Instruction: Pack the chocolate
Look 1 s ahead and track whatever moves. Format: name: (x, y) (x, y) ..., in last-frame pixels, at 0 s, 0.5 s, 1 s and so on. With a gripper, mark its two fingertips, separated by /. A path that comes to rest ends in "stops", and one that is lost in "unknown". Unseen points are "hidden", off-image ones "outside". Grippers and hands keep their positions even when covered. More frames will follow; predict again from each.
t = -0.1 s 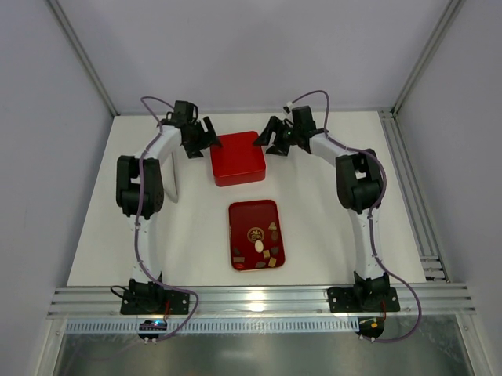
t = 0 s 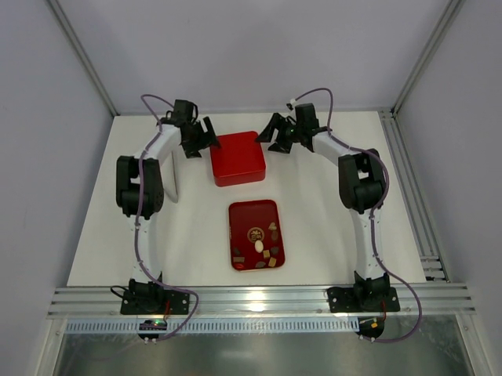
robot's left gripper: (202, 155)/(220, 146) (190, 140)/(210, 132) (185, 166)/(207, 161)
robot's right gripper: (256, 140)/(268, 147) (273, 111)/(291, 118) (299, 140)/(321, 145)

